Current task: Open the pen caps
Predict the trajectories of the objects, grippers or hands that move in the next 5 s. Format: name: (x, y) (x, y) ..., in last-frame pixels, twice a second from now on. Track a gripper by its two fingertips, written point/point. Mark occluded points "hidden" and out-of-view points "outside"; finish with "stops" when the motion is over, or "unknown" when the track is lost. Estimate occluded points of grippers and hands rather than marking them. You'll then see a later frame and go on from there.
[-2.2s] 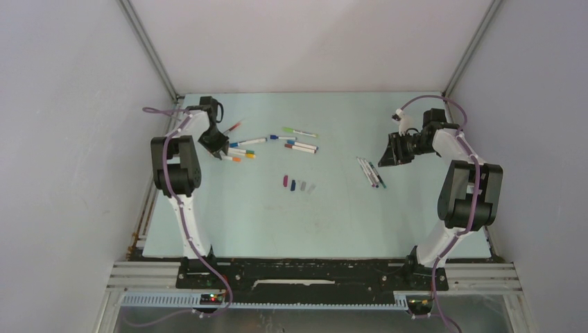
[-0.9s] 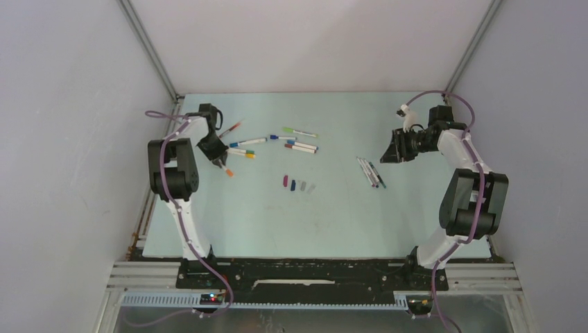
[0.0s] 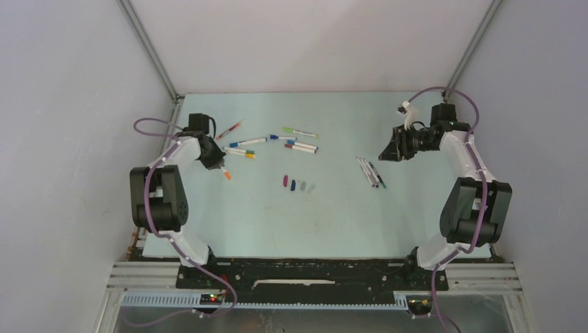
white marker body with orange tip: (220, 165) (238, 166) (279, 168) (310, 170) (324, 174) (329, 176) (333, 175) (342, 172) (345, 172) (345, 172) (343, 178)
orange pen cap: (228, 176) (244, 179) (282, 186) (311, 189) (325, 193) (330, 195) (334, 195) (343, 191) hidden hidden hidden
robot's left gripper: (222, 166)/(222, 166) (241, 167)/(241, 167) (280, 171)/(280, 171) (314, 176)/(314, 176) (327, 178)/(327, 178) (332, 181)/(332, 181) (332, 179)/(340, 179) (333, 175)/(345, 178) (344, 192)/(350, 192) (349, 190)/(349, 190) (342, 196)/(342, 196)
robot's right gripper: (379, 157)/(383, 155) (349, 169)/(351, 165) (329, 180)/(331, 177) (326, 168)/(327, 166) (325, 168)/(326, 167) (325, 170)/(326, 170) (327, 169)/(327, 169) (337, 164)/(337, 164) (338, 164)/(338, 164) (339, 163)/(339, 163) (355, 156)/(356, 152)

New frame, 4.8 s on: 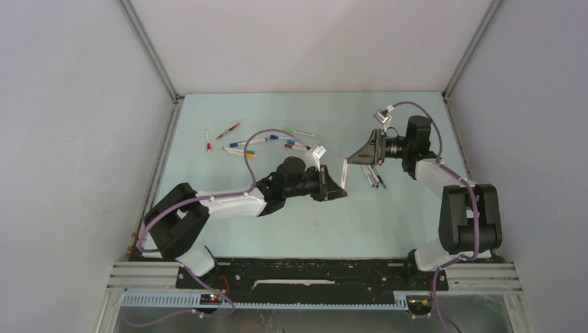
white marker body with orange tip: (345, 173) (339, 189) hidden hidden hidden hidden hidden (393, 169) (390, 171) (387, 173) (385, 174)
robot's left gripper: (346, 193)/(346, 193) (335, 209)/(335, 209) (335, 218)/(335, 218) (338, 223)/(338, 223) (339, 221)/(339, 221) (322, 240)/(322, 240) (318, 210)/(318, 210) (295, 192)/(295, 192) (290, 190)/(290, 190) (291, 190)/(291, 190) (295, 193)/(295, 193)
robot's right gripper: (348, 160)/(348, 160) (361, 180)/(363, 161) (349, 215)/(338, 194) (344, 211)/(337, 202) (347, 206)/(346, 205) (368, 189)/(368, 188) (380, 172)/(381, 171) (389, 170)/(390, 170) (385, 170)/(387, 170) (383, 174)/(386, 174) (381, 175)/(385, 175)

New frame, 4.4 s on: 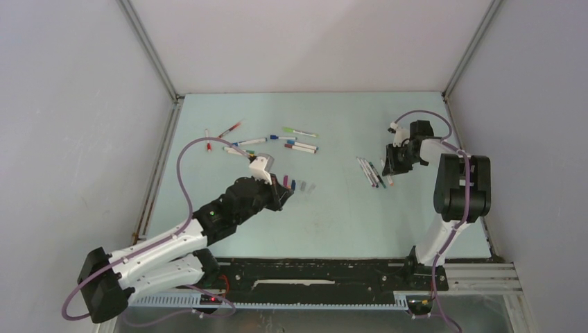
robot's left gripper: (291, 190)/(291, 190) (295, 192)/(295, 192) (303, 195)/(303, 195) (311, 189)/(311, 189) (319, 187)/(319, 187) (322, 189)/(323, 190) (319, 190)/(324, 191) (316, 177)/(325, 179) (267, 157)/(285, 154) (239, 160)/(251, 152) (242, 157)/(252, 149)

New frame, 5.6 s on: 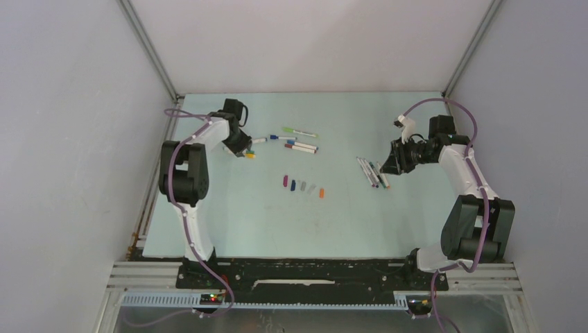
white marker body with yellow tip: (237, 153) (237, 154) (237, 155) (237, 157) (237, 160) hidden (278, 154) (296, 158) (321, 164) (347, 171) (350, 169)
yellow pen cap: (250, 155) (249, 159) (248, 162) (247, 166) (246, 170) (246, 181) (268, 179) (298, 177) (321, 183) (343, 189) (346, 186)
robot's left gripper: (244, 155)/(248, 151) (244, 158)/(248, 153) (243, 158)/(247, 155) (242, 166)/(247, 163) (244, 166)/(245, 165) (242, 181)/(242, 181) (263, 172)/(263, 172) (307, 178)/(307, 178) (335, 182)/(335, 182) (347, 186)/(347, 186) (344, 185)/(352, 189)
robot's right gripper: (380, 170)/(384, 168) (381, 170)/(384, 168) (381, 170)/(384, 168) (381, 170)/(385, 167) (382, 169)/(386, 167) (382, 169)/(385, 167) (365, 178)/(368, 171) (352, 191)/(352, 178) (343, 182)/(345, 175) (343, 173)/(345, 171) (344, 171)/(344, 171)

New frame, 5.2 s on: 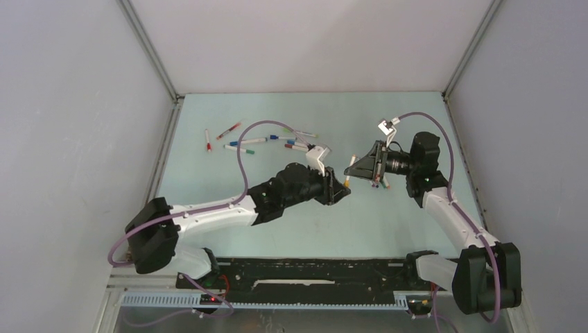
white marker body with yellow tip: (350, 168) (366, 139) (380, 135) (390, 155) (391, 162) (390, 169) (389, 176) stops
yellow pen cap: (346, 185) (342, 194) (330, 196) (312, 192) (312, 192) (313, 193) (314, 194) (326, 191) (331, 191) stops
robot's left gripper: (345, 188)/(350, 190) (352, 181)/(352, 181) (332, 216)/(332, 216) (313, 197)/(313, 197) (306, 196)/(306, 196) (310, 196)/(310, 196) (314, 199)/(314, 199) (326, 197)/(326, 197) (332, 195)/(332, 195) stops
robot's right gripper: (344, 171)/(344, 171) (354, 159)/(354, 159) (371, 128)/(371, 128) (388, 156)/(388, 156) (396, 166)/(396, 166) (394, 175)/(395, 175) (390, 179)/(392, 178) (390, 179)/(394, 178) (391, 171)/(395, 170) stops

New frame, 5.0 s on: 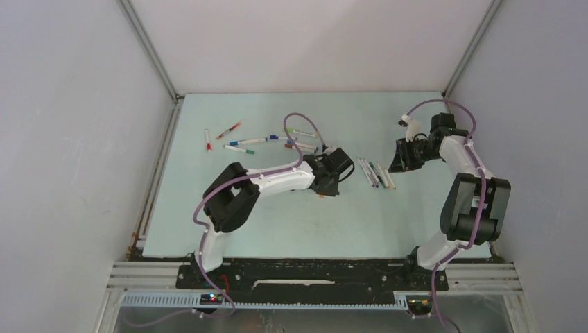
white marker with dark green cap: (239, 150) (239, 150) (239, 150) hidden hidden (239, 150) (239, 150) (239, 150) (238, 152) (237, 159) (238, 167)
robot's left gripper: (329, 193)/(332, 194) (328, 190)/(333, 191) (307, 168)/(317, 169) (255, 155)/(269, 150) (232, 154)/(240, 146) (238, 149)/(245, 141) (239, 148)/(246, 141) (242, 155)/(249, 149) (243, 157)/(246, 154) (240, 173)/(241, 172) (239, 182)/(241, 180)

